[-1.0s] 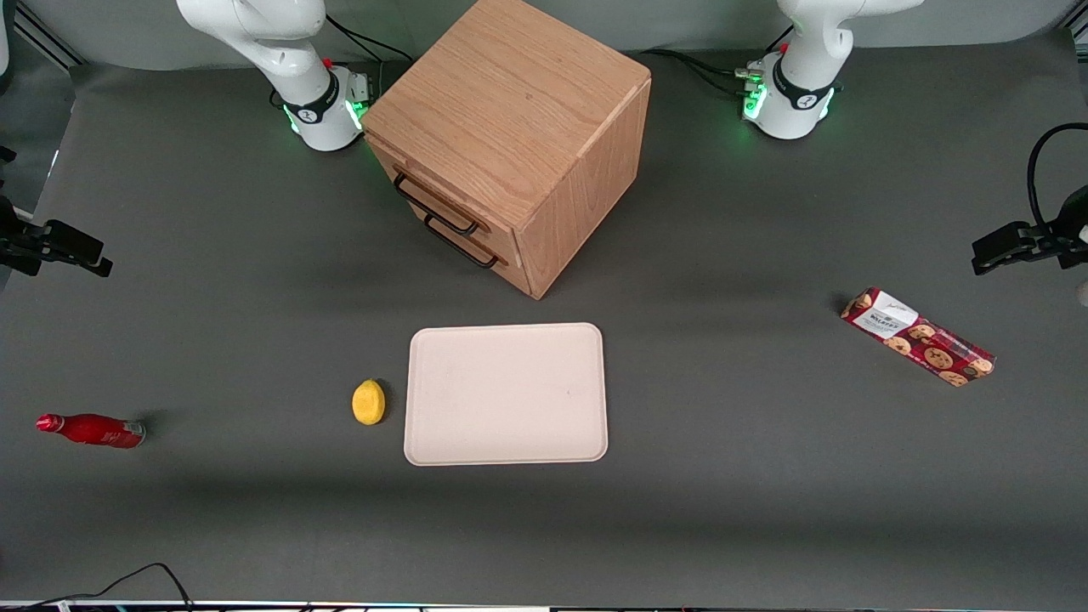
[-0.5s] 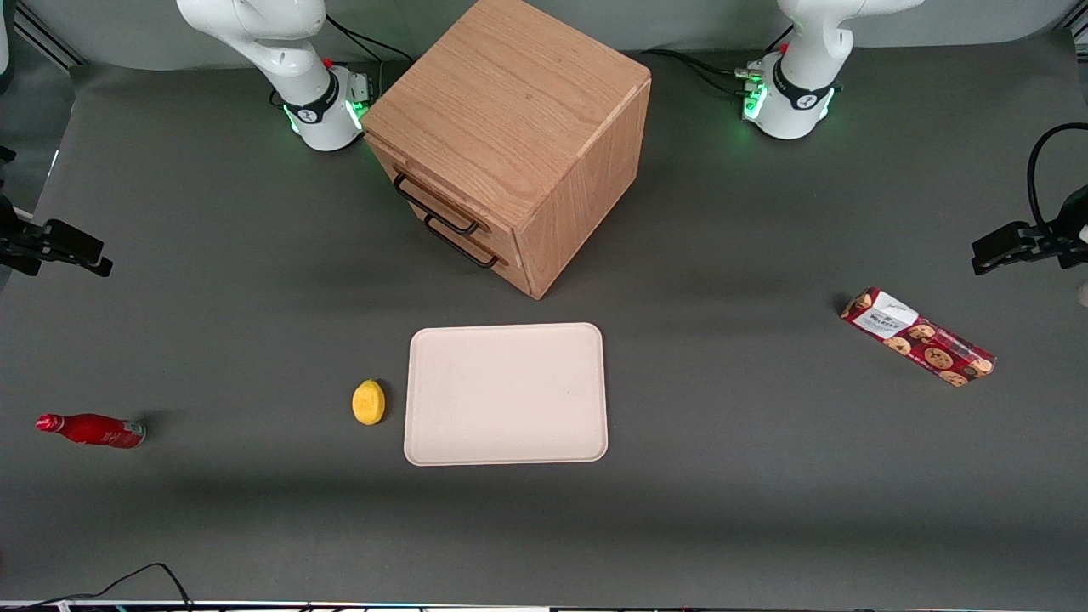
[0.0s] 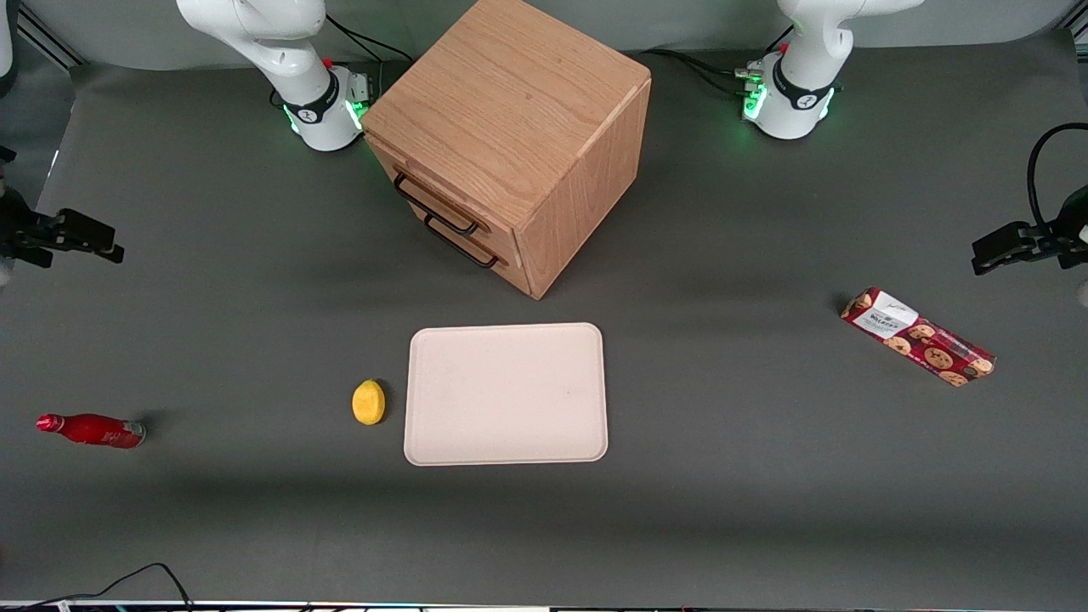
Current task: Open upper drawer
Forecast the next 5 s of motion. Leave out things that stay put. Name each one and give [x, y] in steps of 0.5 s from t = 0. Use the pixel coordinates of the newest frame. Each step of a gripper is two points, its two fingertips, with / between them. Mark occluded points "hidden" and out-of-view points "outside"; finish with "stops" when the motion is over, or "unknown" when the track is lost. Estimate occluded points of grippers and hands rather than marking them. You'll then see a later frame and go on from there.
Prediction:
wooden upper drawer with black handle: [503, 150] [503, 150] [503, 150] [503, 150] [503, 150] [503, 150] [503, 150] [502, 151] [501, 152] [496, 157] [483, 172]
gripper: [55, 262]/[121, 257] [114, 253]/[175, 230] [191, 250]/[237, 212] [300, 255]/[336, 213] [371, 245]/[405, 204] [395, 244]/[429, 204] [400, 244]/[433, 205] [411, 248]/[443, 211] [412, 252]/[444, 216] [409, 258]/[441, 221] [393, 272]/[427, 237]

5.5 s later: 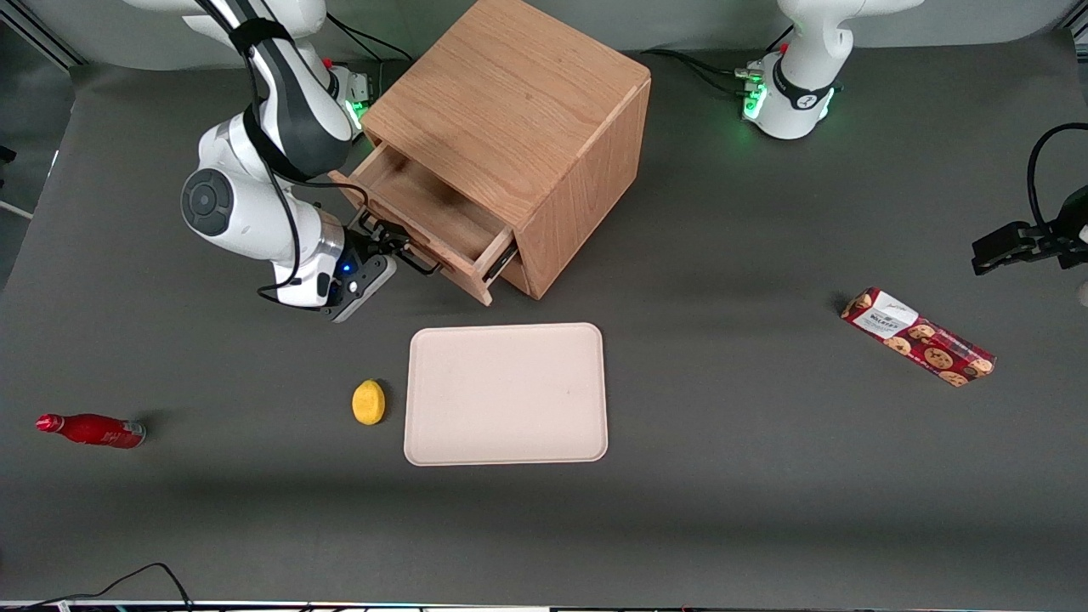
wooden upper drawer with black handle: [469, 187] [459, 198] [448, 210] [436, 223] [426, 233] [419, 240] [413, 247] stops
gripper: [373, 289]/[410, 254] [357, 304]/[395, 271] [344, 316]/[382, 283] [332, 329]/[371, 297] [318, 342]/[358, 311] [309, 349]/[350, 318] [302, 355]/[344, 326] [299, 358]/[340, 328] [284, 350]/[326, 319] [250, 341]/[296, 308] [136, 285]/[196, 273]

